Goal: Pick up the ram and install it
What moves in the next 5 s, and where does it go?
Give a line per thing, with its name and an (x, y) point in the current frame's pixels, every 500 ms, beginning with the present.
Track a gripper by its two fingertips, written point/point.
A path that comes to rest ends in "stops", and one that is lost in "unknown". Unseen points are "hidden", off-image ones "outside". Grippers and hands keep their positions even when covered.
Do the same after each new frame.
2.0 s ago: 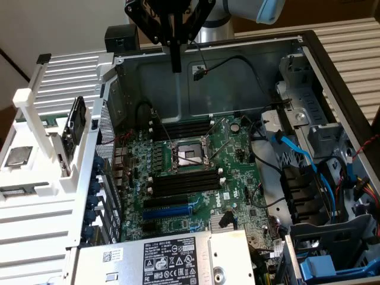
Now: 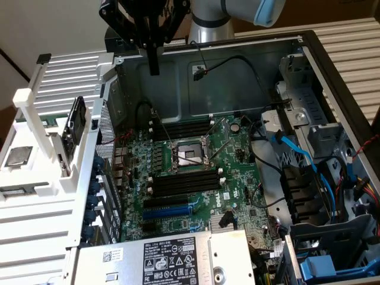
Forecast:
black robot gripper: (153, 75)/(157, 74) (139, 76)/(144, 76) (127, 78)/(131, 77) (115, 80)/(120, 79) (105, 81)/(109, 80) (95, 82)/(99, 82) (84, 84)/(89, 83) (75, 86)/(79, 85) (65, 87)/(70, 87) (59, 89)/(64, 88) (56, 89)/(61, 89)

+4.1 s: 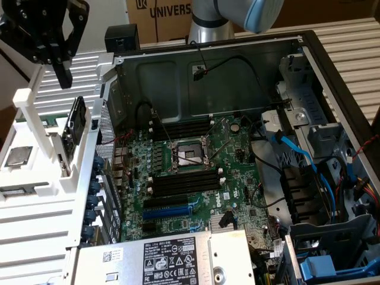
black robot gripper: (64, 88)/(68, 87) (58, 89)/(62, 88) (56, 90)/(61, 89) (53, 90)/(57, 90) (45, 91)/(50, 90) (36, 91)/(41, 91) (27, 92)/(32, 91) (22, 89)/(27, 88) (17, 86)/(22, 86) (11, 85)/(15, 84) (2, 86)/(6, 85)

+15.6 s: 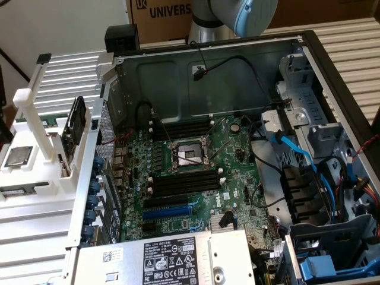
black robot gripper: (7, 142)/(9, 138) (11, 153)/(14, 149) (15, 162)/(18, 158) (18, 167)/(20, 163) (18, 169)/(21, 164) (18, 169)/(21, 164) (18, 171)/(21, 164) (17, 173)/(22, 163) (17, 175)/(21, 165) (15, 177)/(20, 167) (14, 180)/(19, 170)

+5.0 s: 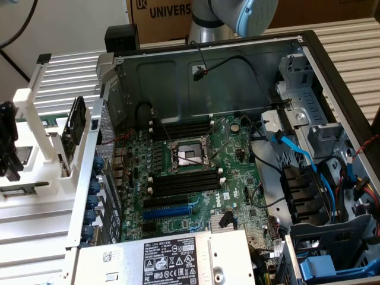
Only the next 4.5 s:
black robot gripper: (14, 180)/(19, 170) (17, 183)/(21, 173) (18, 186)/(23, 176) (19, 188)/(23, 177) (20, 189)/(24, 179) (20, 190)/(25, 180) (21, 191)/(26, 181) (22, 192)/(26, 182) stops

